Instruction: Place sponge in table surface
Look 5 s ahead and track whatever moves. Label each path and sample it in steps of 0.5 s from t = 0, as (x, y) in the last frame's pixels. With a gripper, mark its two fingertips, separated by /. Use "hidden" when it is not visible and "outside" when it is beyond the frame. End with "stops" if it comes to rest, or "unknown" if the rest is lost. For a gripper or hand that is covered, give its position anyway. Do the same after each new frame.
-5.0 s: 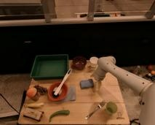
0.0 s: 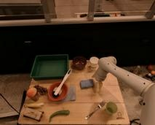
robot gripper: (97, 93)/(94, 81) (96, 93)/(94, 81) (96, 93)/(93, 81) (95, 92)/(93, 80) (95, 92)/(92, 80) (94, 92)/(92, 80) (94, 92)/(91, 80) (93, 92)/(91, 80) (92, 92)/(91, 79) (92, 92)/(89, 80) (90, 91)/(88, 82)

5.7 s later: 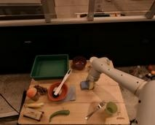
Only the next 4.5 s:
blue-gray sponge: (87, 85) (87, 86) (87, 86) (87, 87) (87, 88) (87, 88) (87, 89) (87, 90) stops
robot gripper: (91, 89)/(89, 83) (91, 90)/(89, 83) (91, 90)/(89, 83) (91, 90)/(89, 84) (92, 91)/(89, 84) (92, 91)/(88, 85) (92, 92)/(88, 85) stops

